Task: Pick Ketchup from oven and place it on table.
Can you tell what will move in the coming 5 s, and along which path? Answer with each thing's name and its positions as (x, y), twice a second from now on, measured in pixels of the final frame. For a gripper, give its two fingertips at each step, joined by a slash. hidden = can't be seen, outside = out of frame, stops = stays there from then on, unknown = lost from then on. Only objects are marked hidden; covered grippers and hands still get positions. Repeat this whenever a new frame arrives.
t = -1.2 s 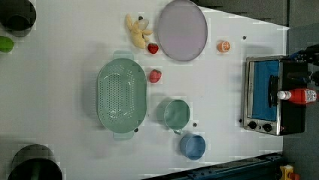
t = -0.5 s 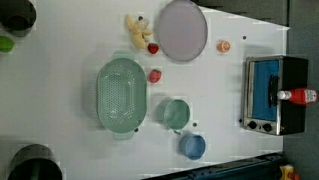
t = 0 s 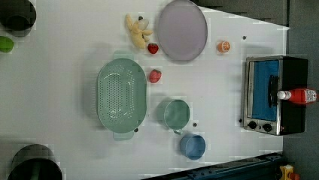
red ketchup bottle: (301, 95) (301, 95) (301, 95) (301, 95) (301, 95) (302, 94) (306, 94) hidden (297, 67) (265, 78) (233, 90)
black robot gripper: outside outside (314, 86)/(313, 107) (311, 86)/(310, 106) (308, 87)/(307, 105) (307, 87)/(305, 104) (309, 86)/(308, 103) outside (294, 54)/(309, 75) (262, 66)/(276, 84) (230, 78)/(242, 94)

